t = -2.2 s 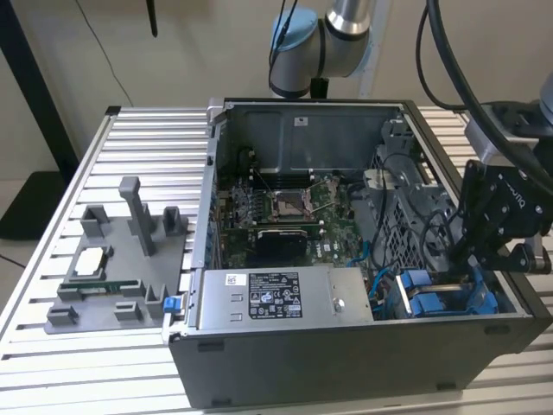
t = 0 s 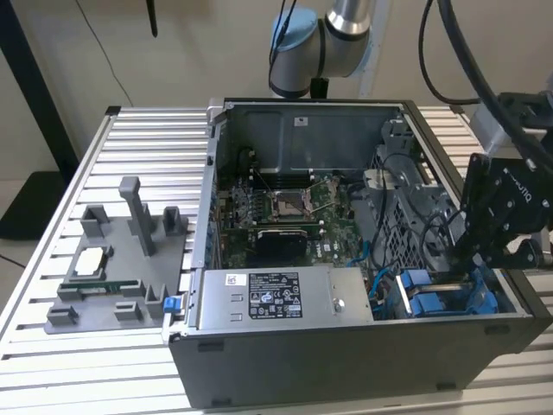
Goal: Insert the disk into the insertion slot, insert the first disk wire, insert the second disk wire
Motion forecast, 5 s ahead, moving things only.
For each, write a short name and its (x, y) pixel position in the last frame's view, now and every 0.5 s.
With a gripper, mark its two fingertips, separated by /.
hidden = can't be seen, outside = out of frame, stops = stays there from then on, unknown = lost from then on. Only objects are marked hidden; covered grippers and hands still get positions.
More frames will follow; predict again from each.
black robot gripper: (455, 269)/(461, 272) (460, 252)/(468, 262) (465, 236)/(474, 251) (468, 229)/(477, 247) (469, 229)/(478, 247) (470, 228)/(480, 247) (472, 228)/(482, 246) (475, 228)/(484, 246) (477, 228)/(487, 246) stops

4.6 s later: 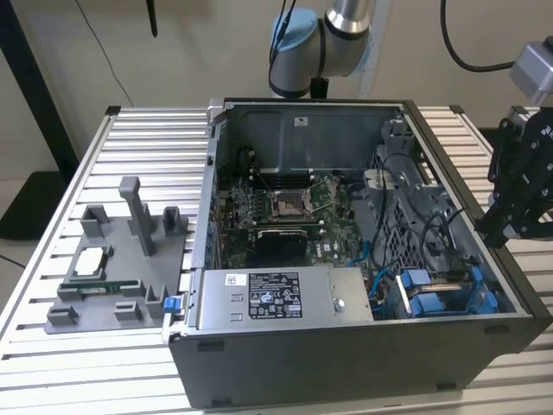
black robot gripper: (480, 228)/(490, 246) (479, 226)/(489, 244) (478, 224)/(489, 242) (478, 223)/(488, 240) (476, 216)/(484, 232) (477, 210)/(485, 225) (479, 205)/(488, 221) (477, 202)/(486, 218) (474, 196)/(483, 212) (472, 193)/(481, 208) (471, 191)/(479, 206)

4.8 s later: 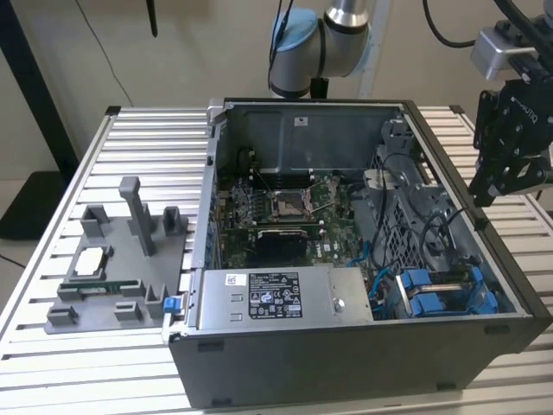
black robot gripper: (471, 191)/(480, 206) (471, 191)/(479, 206) (470, 191)/(479, 205) (470, 190)/(479, 205) (471, 193)/(480, 208) (473, 198)/(481, 213) (475, 202)/(483, 218) (476, 207)/(484, 223) (478, 211)/(485, 227) stops

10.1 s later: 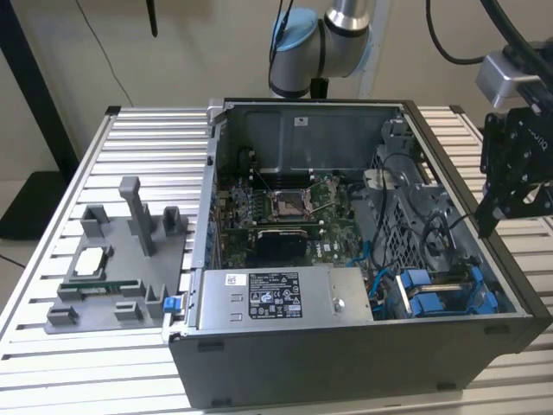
black robot gripper: (477, 217)/(484, 232) (477, 218)/(484, 233) (476, 219)/(484, 234) (476, 220)/(484, 235) (477, 221)/(484, 236) (478, 225)/(485, 239) (479, 227)/(486, 240) (479, 227)/(486, 240) (481, 230)/(489, 242) (484, 232)/(492, 243) (486, 234)/(494, 244)

